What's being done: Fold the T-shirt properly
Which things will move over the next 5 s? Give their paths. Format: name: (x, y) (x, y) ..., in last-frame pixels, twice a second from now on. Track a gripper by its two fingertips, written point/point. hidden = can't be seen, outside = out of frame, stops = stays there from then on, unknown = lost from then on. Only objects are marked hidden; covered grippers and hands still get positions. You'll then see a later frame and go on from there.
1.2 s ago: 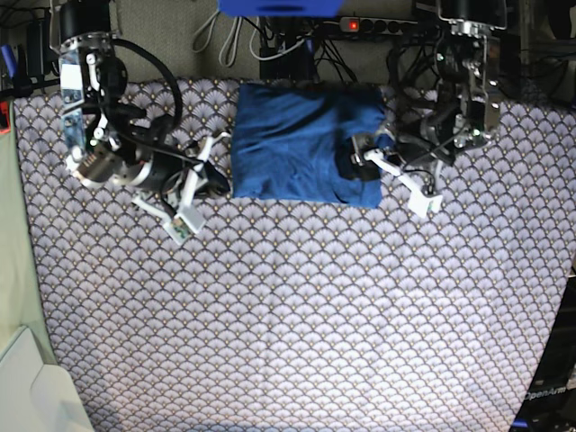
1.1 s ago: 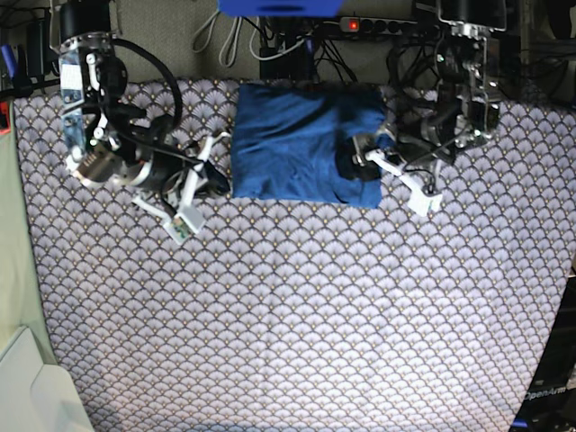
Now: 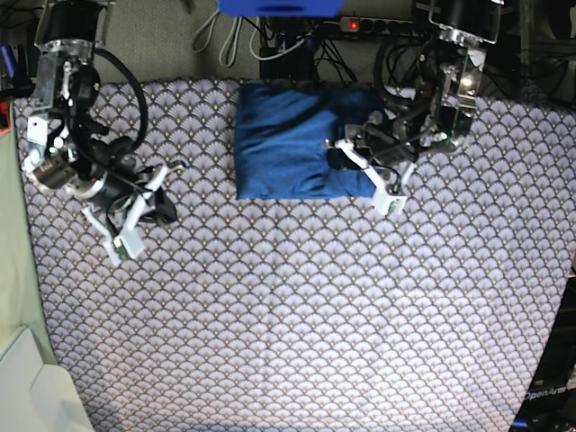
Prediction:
blue T-shirt: (308, 143) (291, 155) (275, 168) (259, 174) (243, 176) (238, 182) stops
robot's left gripper: (342, 155)/(330, 154) (341, 162)/(333, 161) (297, 202)/(290, 196) (238, 211)/(233, 203) (212, 212)/(210, 204) (224, 232)/(211, 198) (228, 278)/(206, 232) (491, 272)/(484, 271) (533, 92)/(533, 92) (493, 19)/(493, 19) (493, 14)/(492, 14)
robot's right gripper: (175, 217)/(174, 218) (141, 226)/(141, 226) (77, 228)/(76, 228) (1, 206)/(0, 206) outside outside (5, 185)/(4, 185) (70, 177)/(69, 178) (235, 155)/(235, 156) (261, 142)/(260, 143) (247, 117)/(246, 118)

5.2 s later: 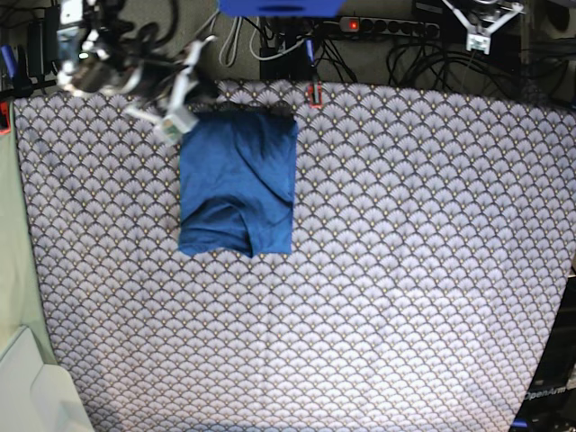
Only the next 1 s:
robot's left gripper: (470, 17)/(470, 17) (414, 14)/(413, 14) (385, 8)/(385, 8)
robot's right gripper: (218, 94)/(217, 95) (122, 49)/(121, 49) outside

